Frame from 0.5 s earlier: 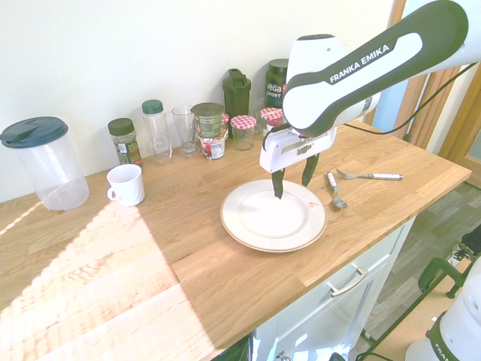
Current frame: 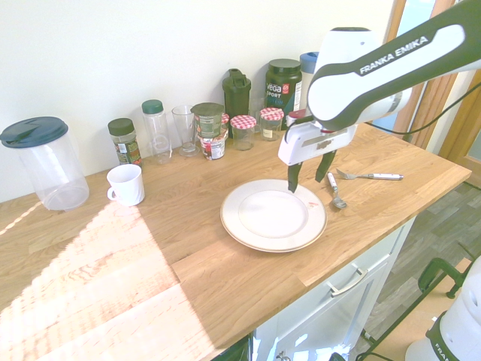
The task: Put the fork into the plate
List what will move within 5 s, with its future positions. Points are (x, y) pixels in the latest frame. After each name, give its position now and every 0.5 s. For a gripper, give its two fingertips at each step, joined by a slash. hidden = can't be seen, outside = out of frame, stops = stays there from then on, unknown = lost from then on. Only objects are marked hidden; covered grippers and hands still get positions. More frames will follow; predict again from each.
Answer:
metal fork with white handle: (371, 176) (371, 176) (371, 176) (371, 176) (371, 176) (371, 176) (371, 176) (371, 175) (369, 172) (376, 162) (359, 146)
robot gripper: (292, 193)/(318, 181) (322, 185)/(344, 173) (352, 177)/(371, 165) (375, 172)/(390, 159) (373, 176)/(382, 162) (374, 179)/(379, 165) (375, 180)/(377, 172) (372, 178)/(374, 174) (369, 176)/(371, 171) (377, 166)/(379, 161) (362, 150)/(363, 146)

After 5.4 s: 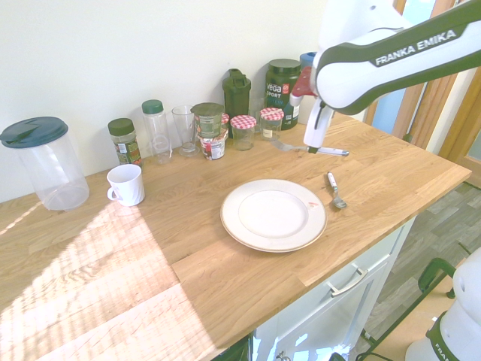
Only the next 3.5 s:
metal fork with white handle: (310, 150) (284, 167) (267, 179) (255, 188) (253, 194) (251, 198) stops
robot gripper: (312, 153)/(313, 148) (285, 170)/(285, 165) (268, 181)/(268, 177) (256, 191)/(256, 186) (254, 196)/(254, 191) (252, 202)/(253, 195) (255, 207)/(256, 195) (259, 211)/(260, 194)

